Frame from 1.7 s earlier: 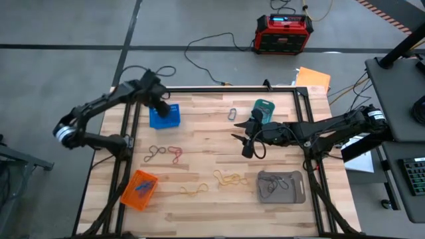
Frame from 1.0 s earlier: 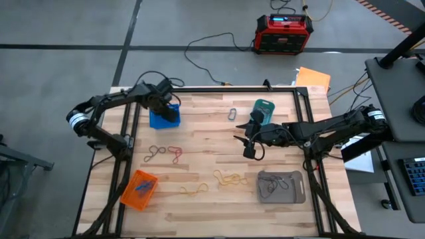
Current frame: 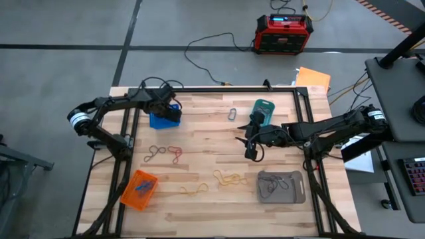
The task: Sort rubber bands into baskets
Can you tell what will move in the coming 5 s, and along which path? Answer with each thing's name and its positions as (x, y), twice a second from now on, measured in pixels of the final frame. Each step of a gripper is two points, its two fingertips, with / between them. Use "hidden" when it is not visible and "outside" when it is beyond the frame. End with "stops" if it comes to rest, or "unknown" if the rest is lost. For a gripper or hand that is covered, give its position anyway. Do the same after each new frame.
red rubber band: hidden hidden hidden hidden hidden hidden hidden (197, 108) (199, 108) (198, 112) (219, 108)
robot's left gripper: (167, 116)/(170, 116) (166, 116)/(171, 117) (166, 117)/(172, 118) (168, 118)/(171, 119) (170, 114)/(170, 114) (170, 107)/(170, 107) (171, 101)/(171, 101) (184, 96)/(184, 96) (196, 101)/(196, 101) (198, 102)/(198, 102) (193, 99)/(197, 106)
robot's right gripper: (236, 137)/(237, 129) (236, 137)/(237, 129) (236, 137)/(238, 129) (236, 137)/(238, 129) (236, 137)/(238, 129) (236, 137)/(237, 129) (227, 136)/(229, 127) (210, 124)/(214, 114) (195, 118)/(201, 107) (197, 109)/(198, 108) (219, 105)/(219, 105)

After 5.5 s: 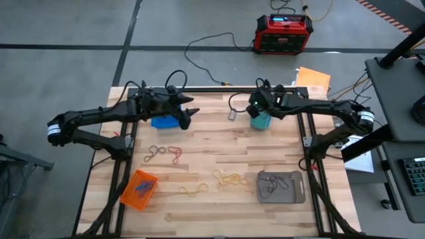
robot's left gripper: (194, 100)/(199, 108) (196, 103)/(201, 111) (191, 145)/(192, 156) (189, 174)/(189, 185) (193, 186)/(193, 197) (193, 187)/(193, 193) (193, 188)/(193, 188) (193, 161)/(193, 161) (169, 114)/(169, 114) (160, 107)/(160, 107) (165, 109)/(166, 110)
robot's right gripper: (260, 97)/(260, 97) (254, 102)/(260, 99) (236, 136)/(238, 127) (237, 150)/(238, 140) stops

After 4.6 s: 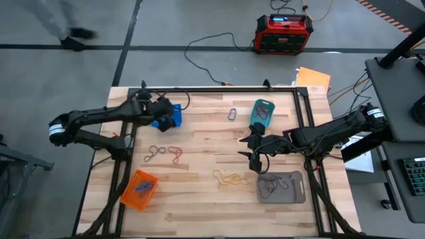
robot's left gripper: (160, 108)/(160, 108) (165, 109)/(166, 111) (172, 120)/(175, 124) (178, 149)/(179, 154) (177, 152)/(179, 156) (180, 143)/(182, 147) (179, 139)/(181, 143) (174, 130)/(178, 135) (175, 132)/(178, 136) (181, 134)/(184, 139) (196, 154)/(198, 159)
robot's right gripper: (238, 152)/(239, 142) (238, 152)/(239, 142) (237, 151)/(239, 142) (237, 149)/(240, 140) (239, 150)/(241, 141) (236, 127)/(241, 120) (230, 116)/(235, 109) (225, 116)/(231, 111) (226, 122)/(230, 116) (227, 121)/(227, 121) (218, 148)/(218, 148)

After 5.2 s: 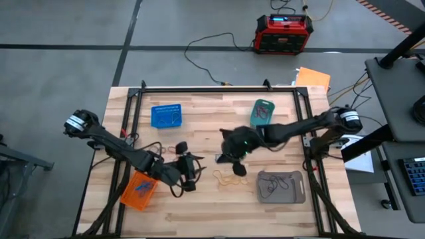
light blue carabiner clip: (220, 159) (215, 166) (212, 169) (210, 169) (193, 172) hidden hidden hidden hidden hidden hidden
robot's left gripper: (204, 159)/(206, 166) (212, 167)/(213, 176) (212, 162)/(214, 170) (211, 168)/(211, 169) (199, 170)/(199, 170) (151, 187)/(151, 187) (137, 185)/(137, 185) (134, 182)/(137, 187) (180, 174)/(182, 181) (185, 160)/(187, 167) (182, 152)/(183, 160)
robot's right gripper: (217, 161)/(217, 161) (215, 170)/(215, 170) (215, 172)/(215, 172) (214, 168)/(214, 167) (217, 169)/(215, 161) (218, 169)/(216, 160) (218, 169)/(216, 160) (221, 170)/(218, 161) (222, 170)/(219, 162) (226, 170)/(225, 161) (233, 177)/(233, 168)

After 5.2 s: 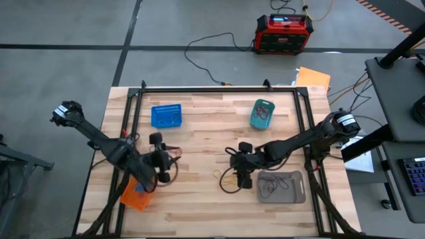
yellow rubber band: (235, 179) hidden hidden hidden (213, 166) (207, 162) (204, 160) (202, 158) (197, 151) hidden hidden
robot's left gripper: (179, 149)/(181, 156) (182, 148)/(184, 156) (184, 146)/(186, 154) (185, 147)/(187, 154) (189, 152)/(191, 159) (198, 152)/(201, 162) (207, 156)/(209, 166) (208, 161)/(208, 161) (200, 151)/(200, 151) (173, 113)/(173, 113) (166, 112)/(166, 112)
robot's right gripper: (233, 174)/(233, 165) (235, 179)/(234, 171) (233, 177)/(232, 175) (228, 168)/(228, 168) (209, 161)/(209, 161) (203, 156)/(203, 156) (202, 154)/(202, 154) (203, 150)/(203, 149) (207, 144)/(207, 138) (213, 140)/(214, 132) (213, 141)/(215, 133)

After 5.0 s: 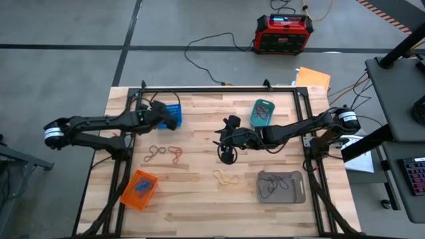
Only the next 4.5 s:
robot's left gripper: (166, 112)/(166, 112) (165, 114)/(169, 116) (183, 139)/(186, 142) (185, 164)/(187, 168) (178, 160)/(181, 163) (176, 154)/(180, 157) (174, 153)/(181, 158) (179, 157)/(181, 158) (185, 156)/(185, 156) (194, 153)/(194, 153)
robot's right gripper: (213, 141)/(215, 133) (214, 141)/(215, 133) (219, 142)/(220, 134) (226, 145)/(228, 137) (227, 145)/(229, 137) (227, 145)/(228, 137) (227, 144)/(228, 137) (227, 145)/(228, 137) stops

